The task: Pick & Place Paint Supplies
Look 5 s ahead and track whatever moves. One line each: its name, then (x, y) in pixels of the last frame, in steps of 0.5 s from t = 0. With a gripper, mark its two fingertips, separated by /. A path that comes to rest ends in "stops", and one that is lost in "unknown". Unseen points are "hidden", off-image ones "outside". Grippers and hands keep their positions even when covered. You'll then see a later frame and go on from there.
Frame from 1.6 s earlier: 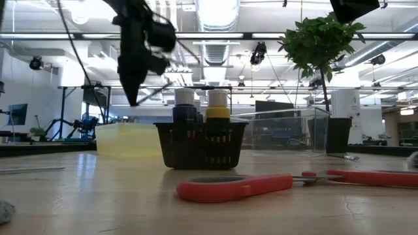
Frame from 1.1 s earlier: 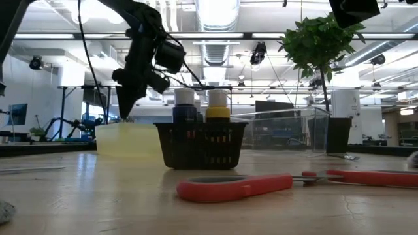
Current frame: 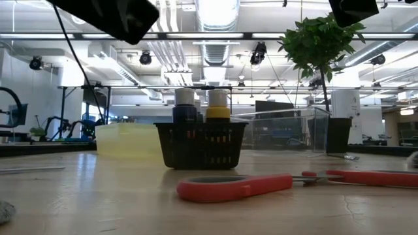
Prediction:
thick paintbrush with fluffy bristles: (5, 211) (5, 211) (5, 211) (12, 204) (39, 136) (88, 64) (149, 98) (150, 114) (155, 113) hidden hidden
robot's left gripper: (124, 37)/(99, 23) (57, 79)/outside (24, 176)/outside (23, 218)/outside (15, 171)/(12, 171) (150, 32)/(149, 32) (172, 86)/(172, 86) (172, 110)/(172, 109) (179, 101)/(180, 100) (180, 100)/(181, 100) (195, 66)/(195, 60)
robot's right gripper: outside/(345, 8) outside/(345, 8) outside/(346, 10) outside/(346, 11) outside/(346, 11) outside/(346, 10) outside/(344, 13) outside/(344, 14) (384, 4)/(340, 25) (384, 4)/(340, 25) (385, 9)/(342, 30)

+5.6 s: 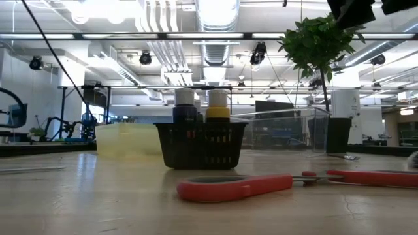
slim paintbrush with silver ferrule: (343, 157) (343, 157) (343, 157) (343, 157) (343, 157) (344, 157) (345, 157) (309, 123) (264, 81) (218, 39) (197, 67)
robot's right gripper: (381, 15)/(340, 29) (385, 94)/(349, 85) (393, 140)/(353, 131) (375, 148)/(339, 139) (377, 157)/(342, 152) (369, 159)/(353, 158) (356, 159)/(356, 159) (344, 139)/(344, 138) (303, 57)/(303, 57) (218, 18)/(218, 18) (187, 50)/(187, 50)

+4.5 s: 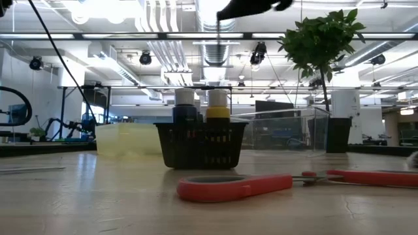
slim paintbrush with silver ferrule: (218, 39) (197, 67) (176, 94) (167, 112) (170, 115) hidden hidden hidden hidden hidden hidden
robot's right gripper: (218, 18)/(218, 18) (187, 50)/(187, 50) (162, 82)/(162, 82) (162, 93)/(162, 93) (165, 98)/(165, 98) (166, 102)/(166, 98) (187, 84)/(186, 84) (285, 55)/(274, 65) (393, 125)/(374, 125) outside outside/(413, 151)

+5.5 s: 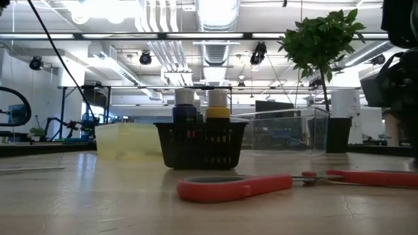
thick paintbrush with fluffy bristles: (415, 162) (354, 124) (293, 86) (232, 48) (198, 74) (163, 101) (167, 108) hidden hidden hidden hidden
robot's right gripper: outside outside (324, 68)/(324, 68) (224, 29)/(224, 29) (180, 53)/(180, 53) (163, 82)/(163, 82) (165, 95)/(166, 95) (166, 98)/(169, 97) (194, 80)/(197, 81) (317, 89)/(305, 91) outside/(386, 108)

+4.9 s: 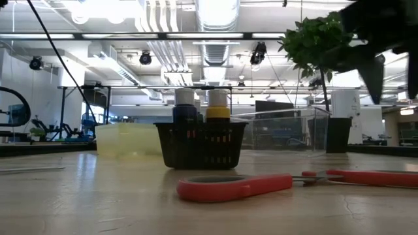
long thin black paintbrush: hidden hidden hidden hidden hidden hidden hidden hidden (416, 122) (405, 132) (389, 122)
robot's right gripper: (409, 99)/(378, 103) outside/(408, 139) outside/(415, 155) outside outside outside outside outside (412, 102)/(412, 102) (399, 84)/(399, 84) (384, 66)/(384, 66)

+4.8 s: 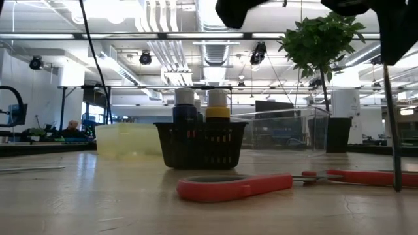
long thin black paintbrush: (393, 122) (385, 121) (378, 120) (369, 113) (353, 102) (330, 99) (330, 97) (333, 78) hidden (152, 39) (149, 80)
robot's left gripper: outside (331, 10)/outside (351, 39)/(379, 0) (345, 66)/(372, 35) (344, 66)/(370, 36) (345, 65)/(365, 42) (352, 56)/(354, 55) (364, 21)/(365, 20) outside (172, 25)/(172, 25) (168, 88)/(168, 88)
robot's right gripper: (386, 65)/(385, 65) (384, 66)/(384, 66) (383, 65)/(383, 65) (372, 61)/(372, 61) (356, 46)/(356, 46) (346, 42)/(346, 42) (351, 42)/(351, 42) (365, 27)/(364, 27) (390, 13)/(389, 13) (381, 34)/(381, 34) (379, 34)/(379, 34)

